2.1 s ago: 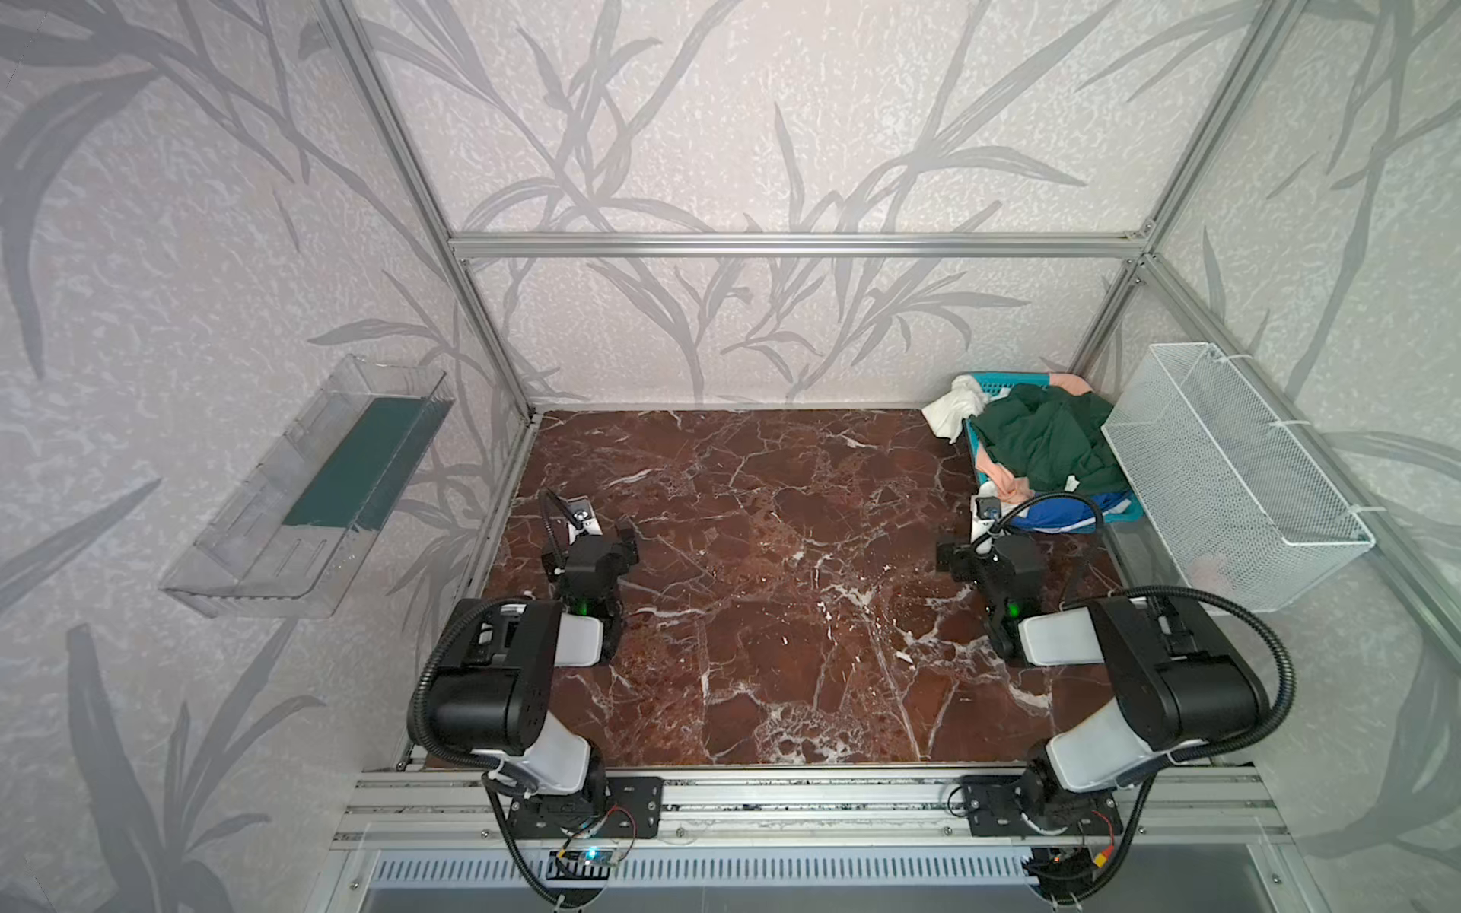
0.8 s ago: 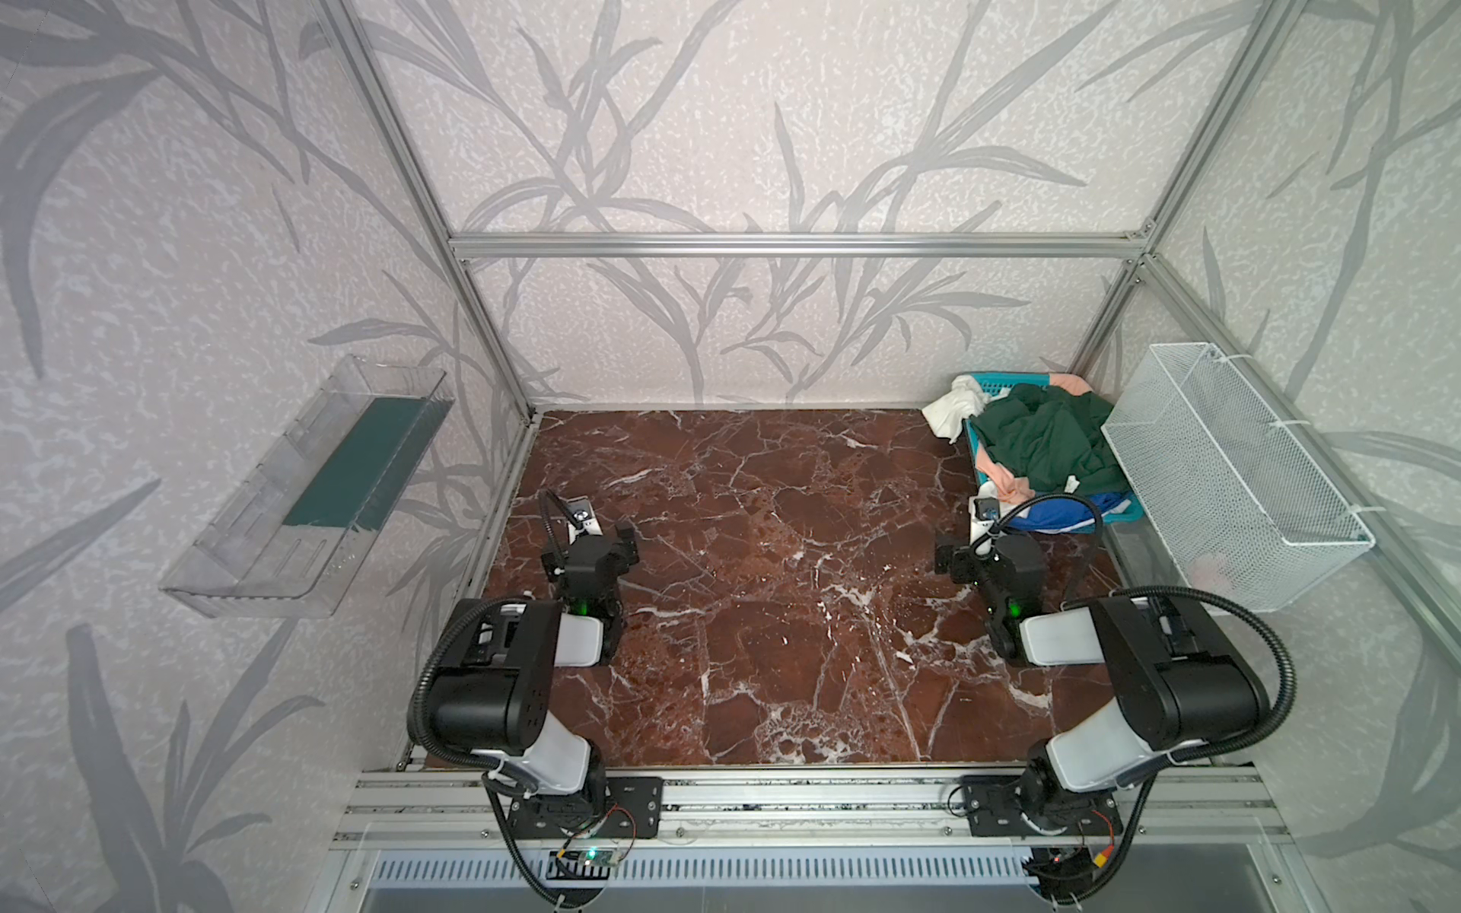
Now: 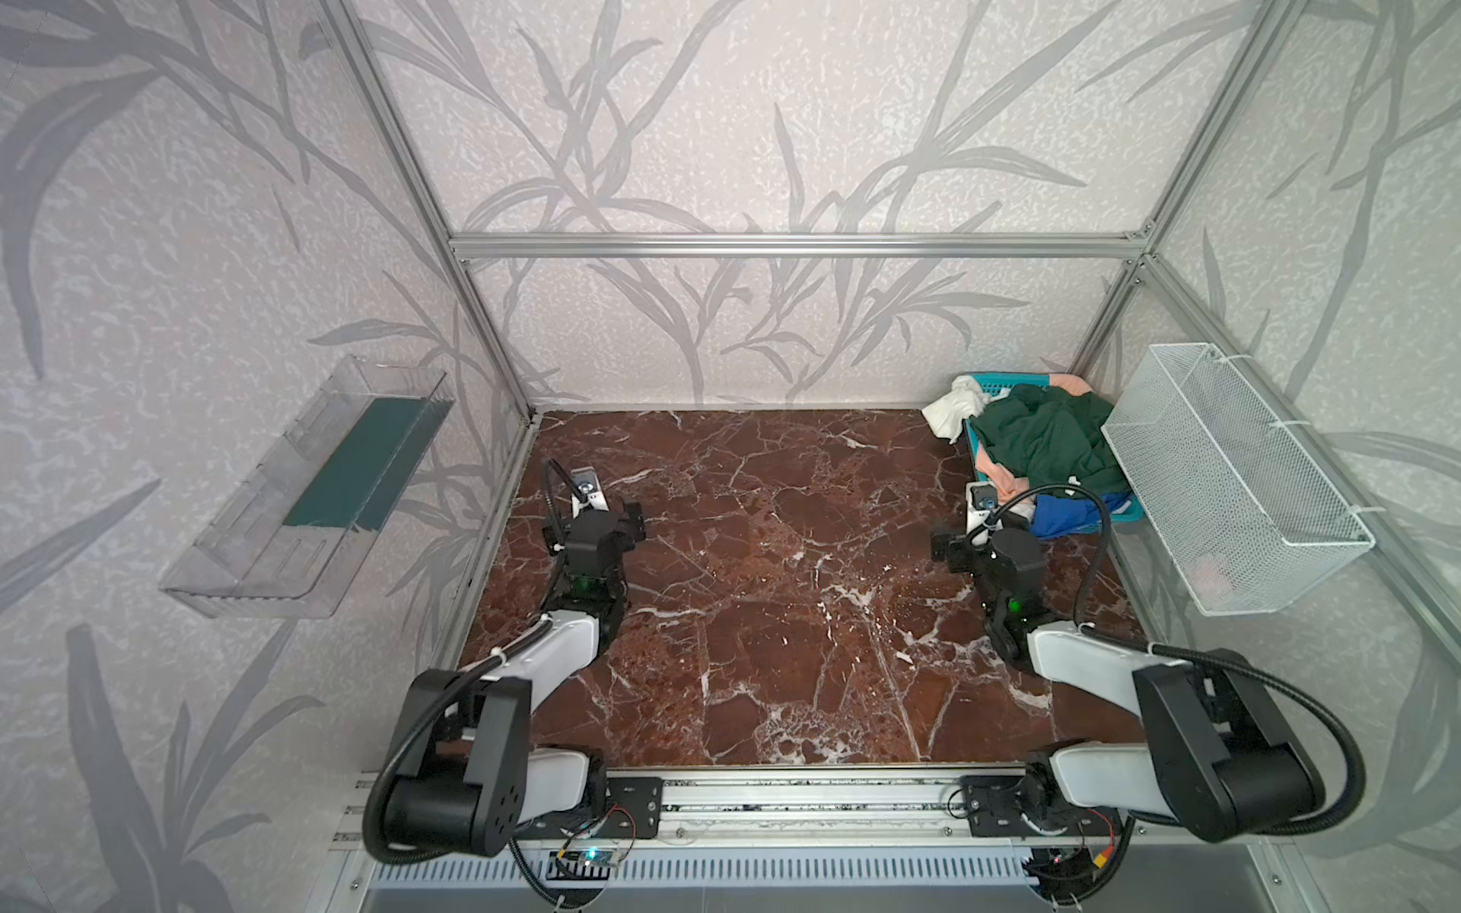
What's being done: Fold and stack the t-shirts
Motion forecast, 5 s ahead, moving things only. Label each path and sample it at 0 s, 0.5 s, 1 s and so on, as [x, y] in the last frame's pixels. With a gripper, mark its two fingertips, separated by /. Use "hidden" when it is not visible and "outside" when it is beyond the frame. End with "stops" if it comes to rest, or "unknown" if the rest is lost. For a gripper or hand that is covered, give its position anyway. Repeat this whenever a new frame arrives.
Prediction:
dark green t-shirt: [1050, 436] [1050, 436] [1050, 436] [1050, 436] [1049, 436] [1036, 426] [954, 440] [791, 530] [758, 573] stops
left gripper: [637, 507]/[642, 530] [668, 478]/[677, 508] [724, 478]/[725, 512] [738, 487]/[736, 521] [740, 488]/[738, 522] [744, 486]/[742, 520] [739, 486]/[738, 522] [712, 493]/[715, 532] [693, 528]/[699, 566] [703, 549]/[706, 584] [698, 568]/[710, 598]
right gripper: [936, 534]/[936, 557] [972, 451]/[973, 477] [969, 423]/[974, 447] [962, 430]/[973, 450] [974, 435]/[985, 447] [996, 405]/[1000, 416] [944, 353]/[943, 366] [812, 370]/[815, 386] [808, 428]/[812, 462] [843, 527]/[846, 558] [788, 553]/[793, 578]

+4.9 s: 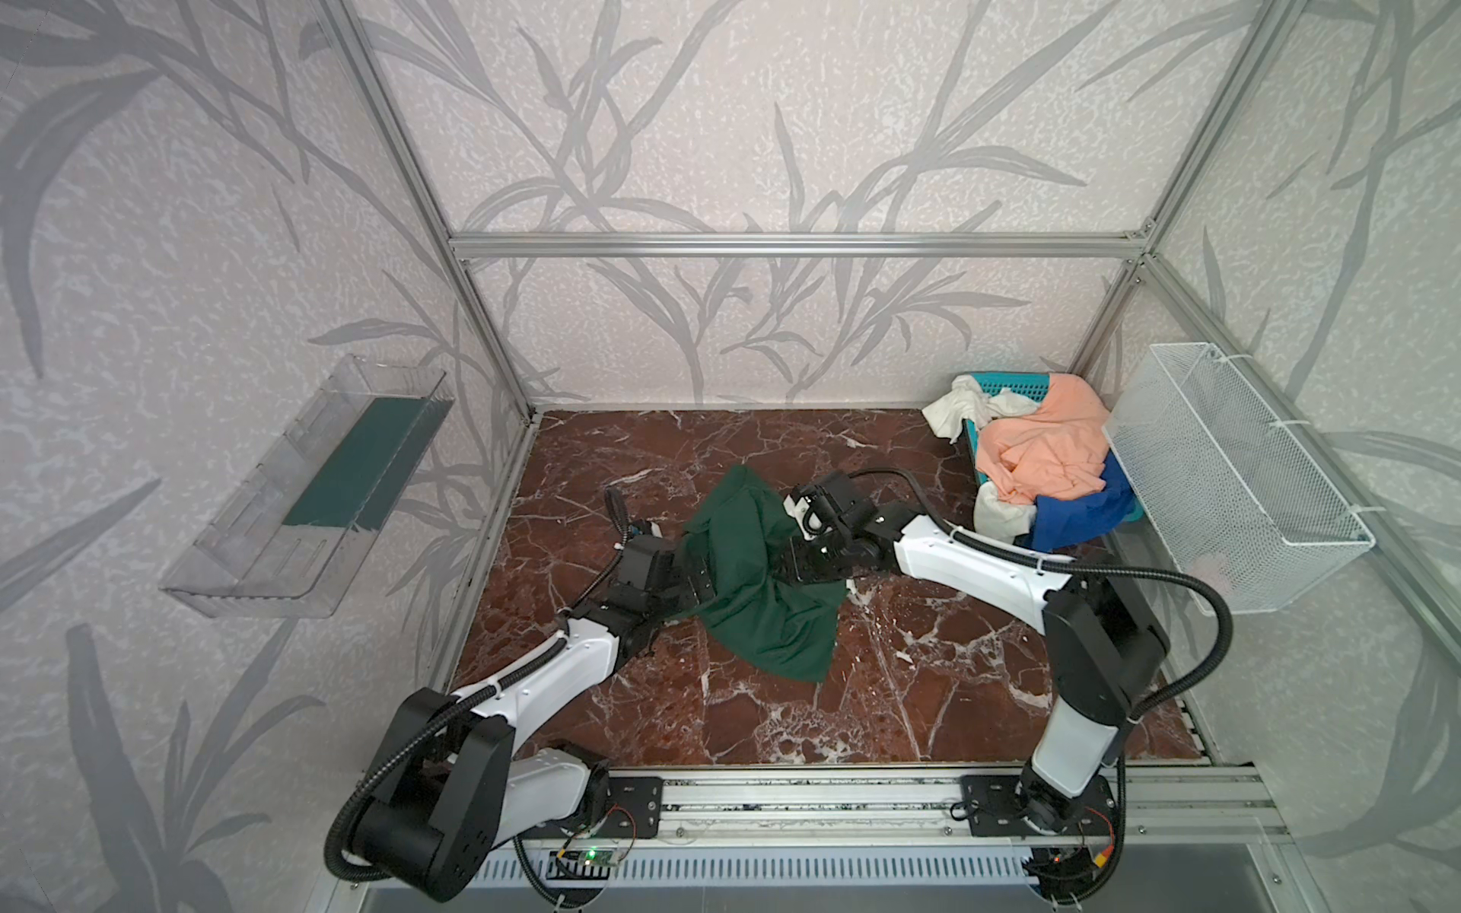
dark green t-shirt: [758, 573] [758, 573] [759, 573] [763, 571] [785, 559] [815, 561] [815, 561] [821, 552] [807, 539] stops
left gripper: [699, 568]/[710, 598] [695, 569]/[706, 599] [690, 575]/[699, 603] [685, 587]/[691, 603] [688, 592]/[693, 602] [703, 577]/[705, 586] [694, 560]/[694, 569] [626, 506]/[627, 517] [599, 470]/[601, 481] [621, 412]/[616, 422] [636, 469]/[640, 492]
right gripper: [790, 555]/[794, 580] [781, 553]/[788, 573] [790, 564]/[797, 573] [803, 530]/[810, 537] [862, 487]/[867, 496] [887, 501]/[892, 511] [910, 490]/[912, 502] [968, 479]/[968, 493] [979, 475]/[979, 489] [941, 440]/[943, 454] [943, 464]/[942, 490]

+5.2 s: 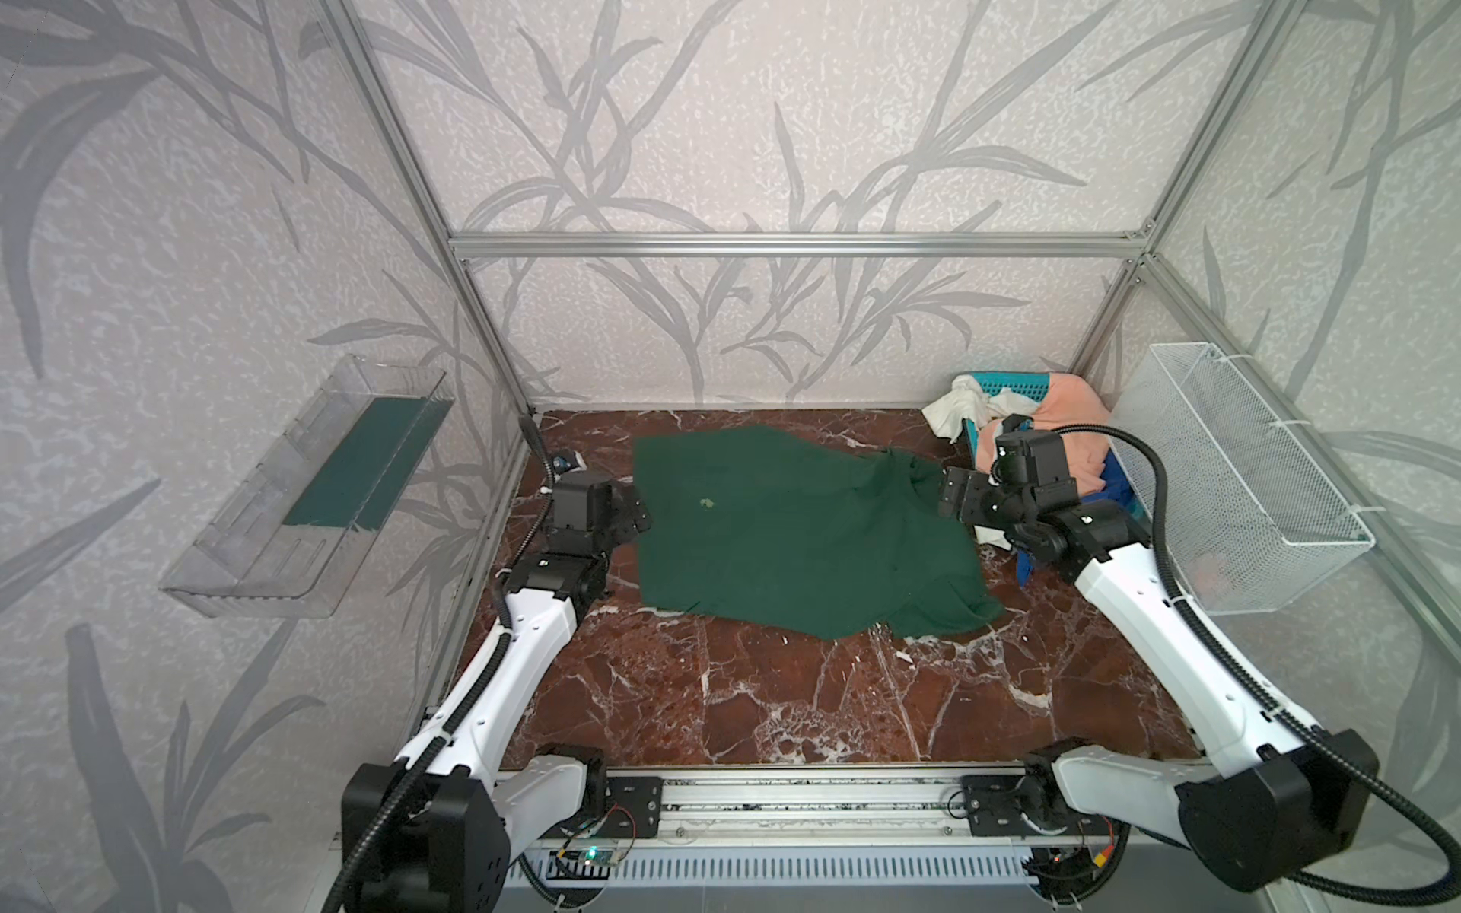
dark green t-shirt: [804, 532] [804, 532] [804, 532] [797, 529] [786, 521] [777, 499] stops
left gripper: [639, 498]/[648, 527] [655, 560]/[662, 583] [674, 576]/[678, 592] [669, 569]/[669, 578] [655, 538]/[655, 547] [659, 481]/[657, 491] [667, 492]/[665, 501] [673, 499]/[669, 508] [671, 495]/[667, 504] [668, 496]/[664, 505] [647, 502]/[645, 511]
right gripper: [947, 477]/[945, 509] [938, 544]/[934, 575] [930, 580]/[929, 601] [930, 591]/[932, 602] [925, 573]/[927, 585] [915, 515]/[918, 527] [915, 494]/[920, 505] [916, 499]/[920, 508] [918, 504]/[922, 514] [919, 506]/[923, 515] [931, 515]/[933, 524]

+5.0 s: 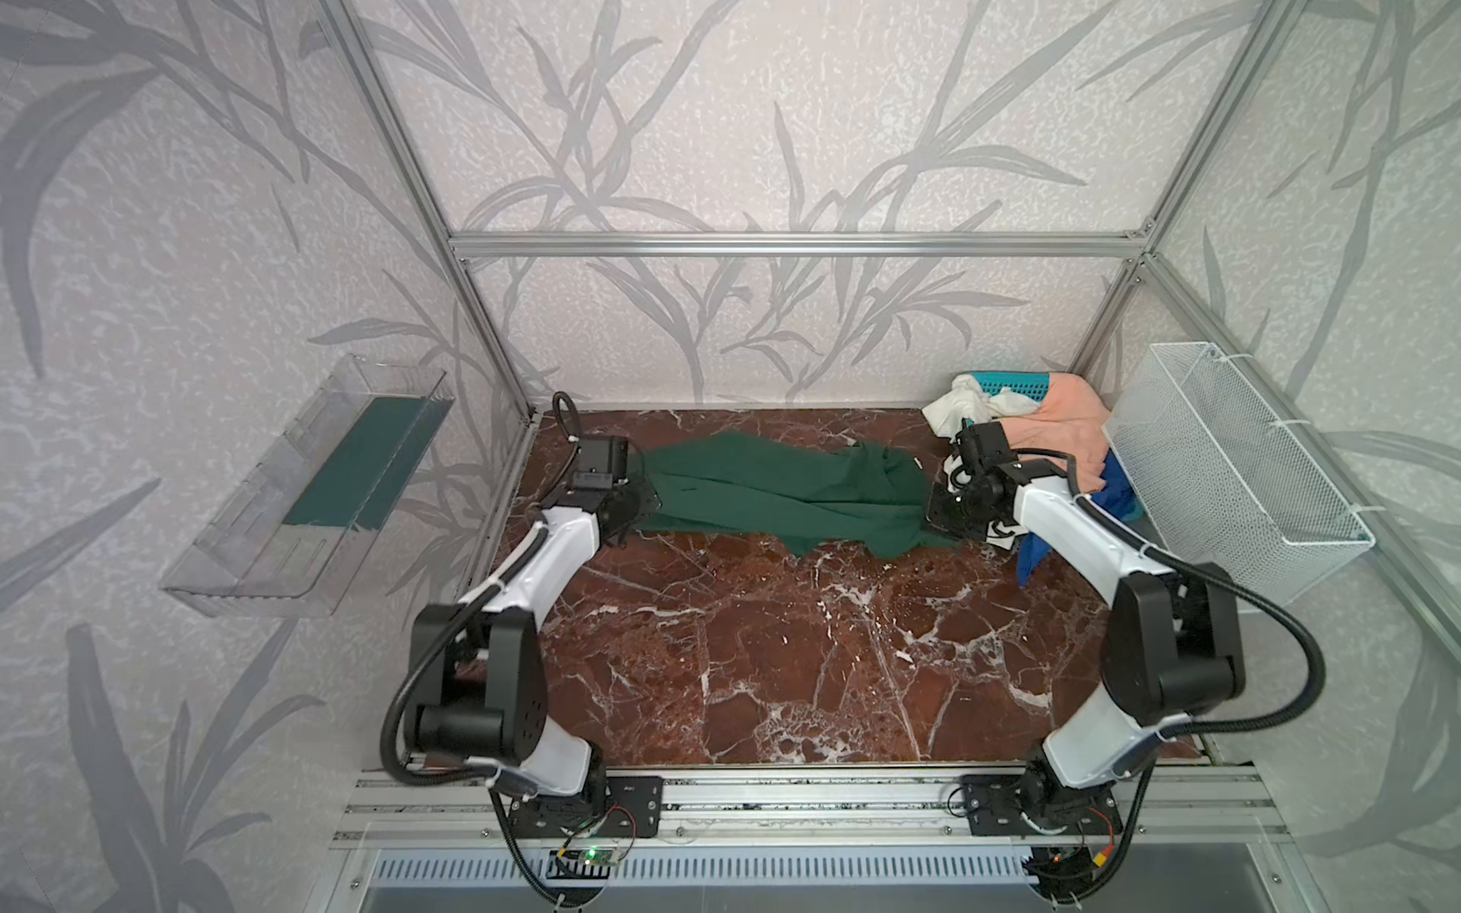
dark green t-shirt: [783, 495] [779, 480] [797, 409] [772, 507] [769, 543] [765, 548] [764, 557] stops
left gripper: [646, 502]/[644, 511] [630, 483]/[628, 493] [623, 372]/[623, 383] [616, 561]/[616, 571] [610, 603]/[610, 612] [603, 590]/[603, 602] [604, 564]/[610, 588] [628, 551]/[642, 582] [684, 554]/[690, 581] [697, 551]/[701, 577] [710, 548]/[712, 573]
right gripper: [931, 516]/[934, 525] [912, 479]/[914, 491] [927, 329]/[927, 342] [890, 577]/[895, 589] [874, 628]/[881, 637] [880, 620]/[888, 635] [890, 587]/[896, 611] [899, 551]/[902, 575] [898, 568]/[903, 588] [902, 576]/[908, 596] [906, 584]/[913, 603]

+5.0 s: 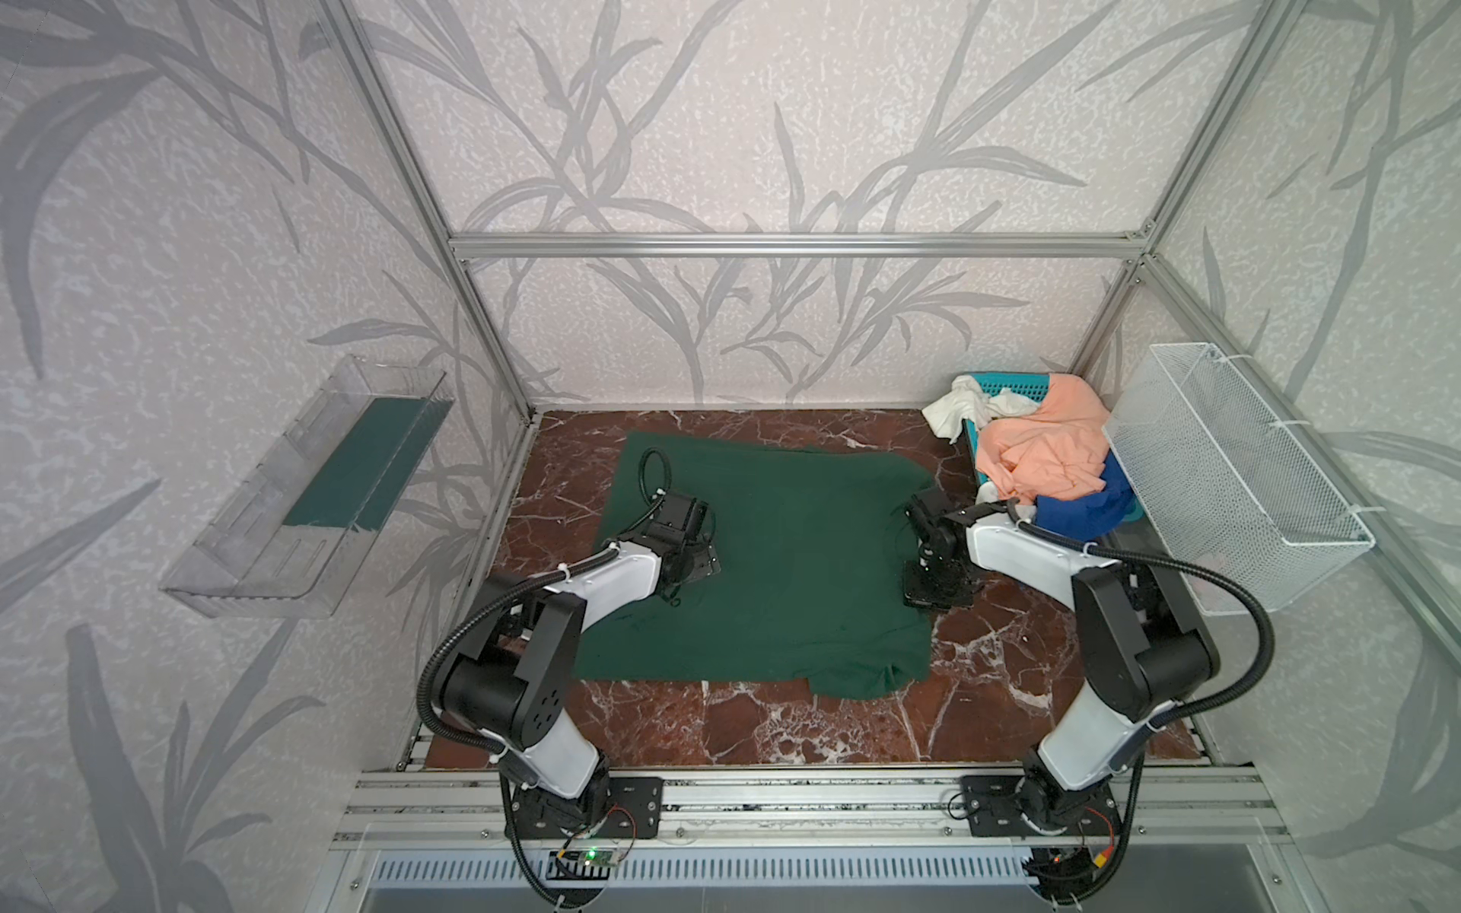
left gripper: [710, 548]/[712, 573] [697, 551]/[701, 575] [692, 538]/[696, 561] [693, 527]/[698, 550] [694, 523]/[701, 546] [693, 523]/[699, 546] [688, 520]/[694, 544] [680, 518]/[687, 543] stops
right gripper: [906, 584]/[913, 603] [916, 574]/[922, 597] [887, 496]/[890, 522] [868, 450]/[871, 475] [870, 454]/[874, 475] [872, 466]/[876, 477] [868, 455]/[873, 465] [863, 450]/[867, 459] [854, 476]/[860, 485] [843, 519]/[851, 532] [841, 502]/[849, 521]

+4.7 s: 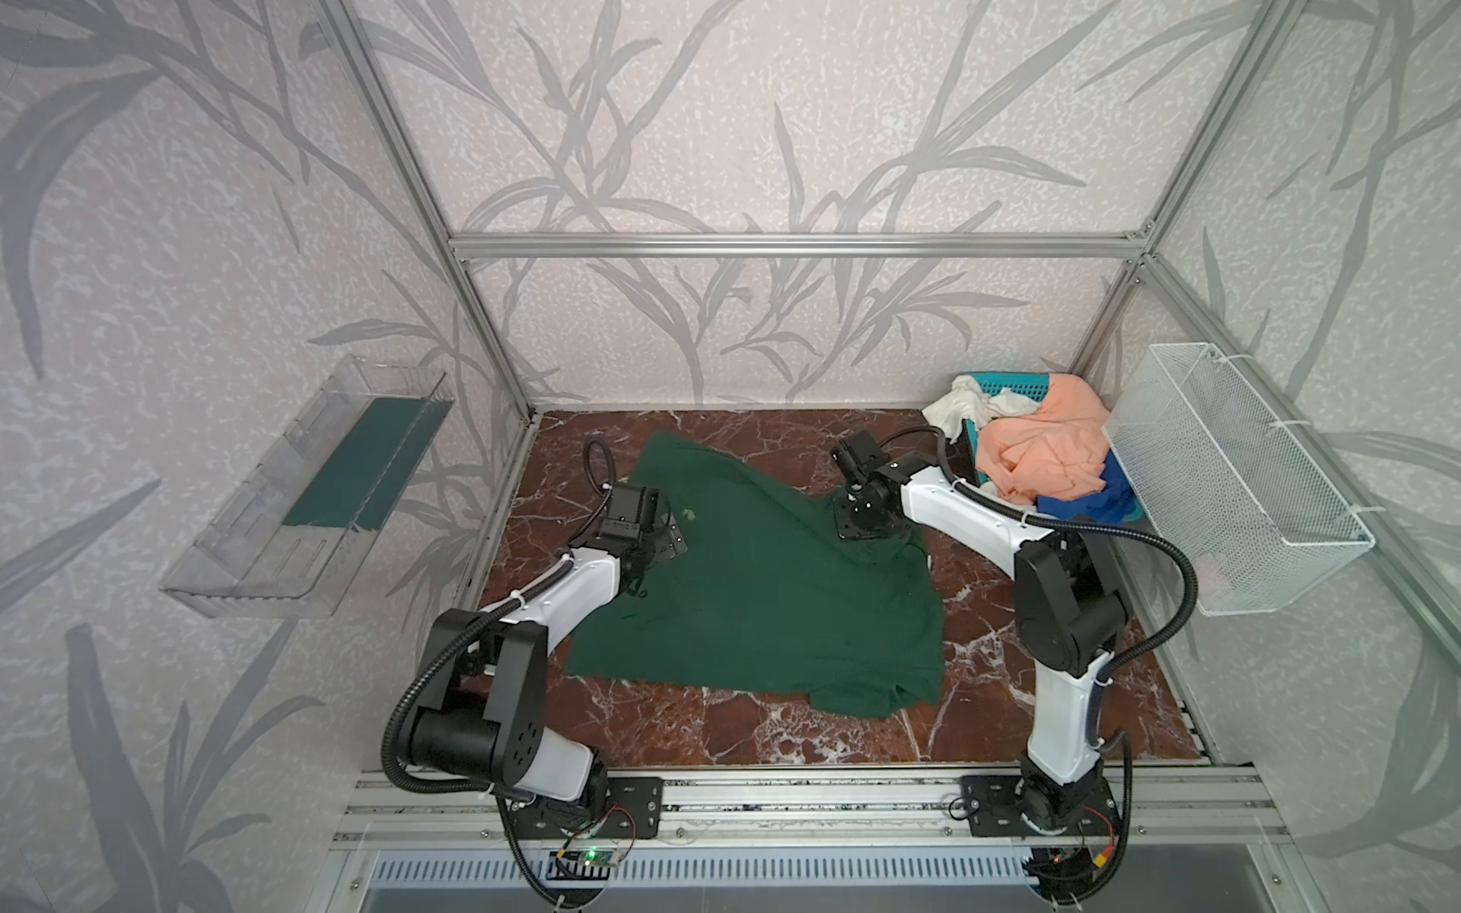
left gripper: [676, 525]/[685, 550] [678, 527]/[687, 552] [678, 527]/[687, 552] [680, 533]/[689, 558] [680, 540]/[688, 565] [686, 541]/[693, 566] [691, 549]/[697, 573] [690, 561]/[692, 584] [680, 570]/[676, 594] [677, 539]/[680, 562] [676, 472]/[684, 495]
right gripper: [838, 518]/[847, 536] [843, 491]/[851, 511] [846, 493]/[853, 504] [840, 450]/[846, 459] [841, 429]/[848, 442] [858, 425]/[863, 447] [873, 452]/[880, 476] [883, 477]/[892, 498] [887, 465]/[895, 483] [878, 445]/[881, 469] [871, 439]/[868, 466]

